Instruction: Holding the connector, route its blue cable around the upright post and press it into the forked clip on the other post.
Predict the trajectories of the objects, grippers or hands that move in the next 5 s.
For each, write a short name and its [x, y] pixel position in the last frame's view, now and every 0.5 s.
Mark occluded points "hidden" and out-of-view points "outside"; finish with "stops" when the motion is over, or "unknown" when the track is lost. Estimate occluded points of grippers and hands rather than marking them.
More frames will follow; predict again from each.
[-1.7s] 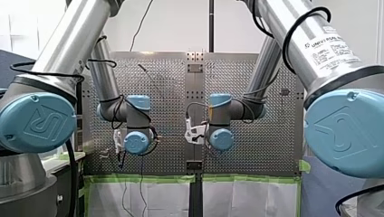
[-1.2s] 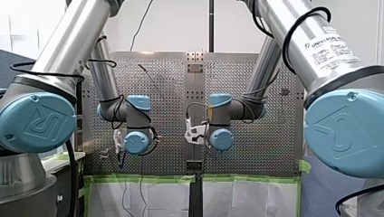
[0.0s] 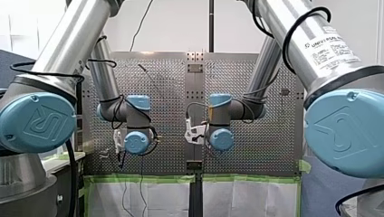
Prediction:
robot's left gripper: [151, 132] [151, 132] [151, 132] [151, 132] [151, 132] [151, 132] [151, 132] [151, 132] [151, 132] [149, 136] [147, 148]
robot's right gripper: [206, 128] [206, 128] [206, 128] [206, 128] [206, 128] [206, 128] [206, 128] [206, 128] [206, 128] [202, 132] [192, 140]

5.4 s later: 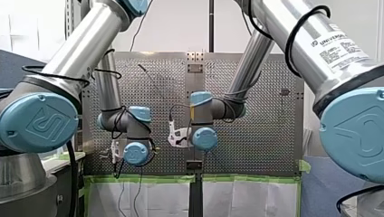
blue cable with connector: [142, 174] [143, 167] [146, 157] [136, 142] [132, 129] [139, 119] [137, 121] [130, 126] [127, 130] [127, 134] [128, 137]
robot's left gripper: [148, 144] [143, 133] [144, 112] [139, 92] [135, 70] [127, 47] [119, 32] [116, 48] [116, 58] [123, 74] [129, 78]
robot's right gripper: [191, 133] [197, 119] [196, 94] [196, 66] [197, 52] [197, 43] [198, 49] [197, 53] [198, 57] [199, 63] [200, 73]

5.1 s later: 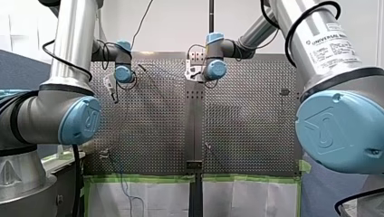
blue cable with connector: [128, 137] [136, 138] [140, 138] [145, 136] [152, 133] [157, 131] [161, 130] [163, 130] [164, 130] [164, 132] [163, 134]
robot's right gripper: [200, 77] [205, 87] [216, 94] [231, 106] [245, 122] [255, 141] [257, 153] [255, 161] [252, 166] [247, 175] [245, 186]

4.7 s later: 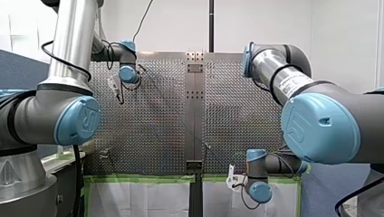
robot's left gripper: [134, 78] [134, 78] [136, 78] [136, 78] [136, 79] [135, 83] [133, 77] [132, 73] [141, 88] [146, 111] [160, 118]
robot's right gripper: [246, 180] [246, 194] [249, 211] [250, 204] [253, 194] [253, 173] [251, 155] [249, 140] [248, 152] [247, 155] [247, 155]

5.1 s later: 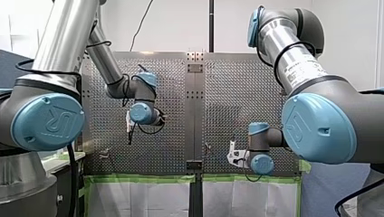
robot's left gripper: [161, 120] [164, 131] [174, 132] [174, 142] [172, 160] [174, 175] [175, 182] [178, 168] [181, 166] [183, 169] [180, 167]

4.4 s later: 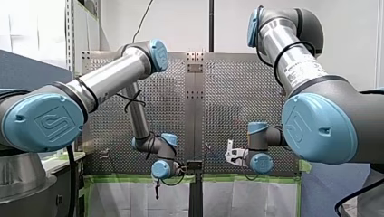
robot's left gripper: [183, 170] [180, 167] [178, 167] [179, 166] [179, 158] [182, 152] [185, 152] stops
robot's right gripper: [243, 154] [240, 153] [240, 153] [241, 153] [244, 153] [243, 153] [238, 154] [233, 153] [231, 153] [232, 153] [234, 152]

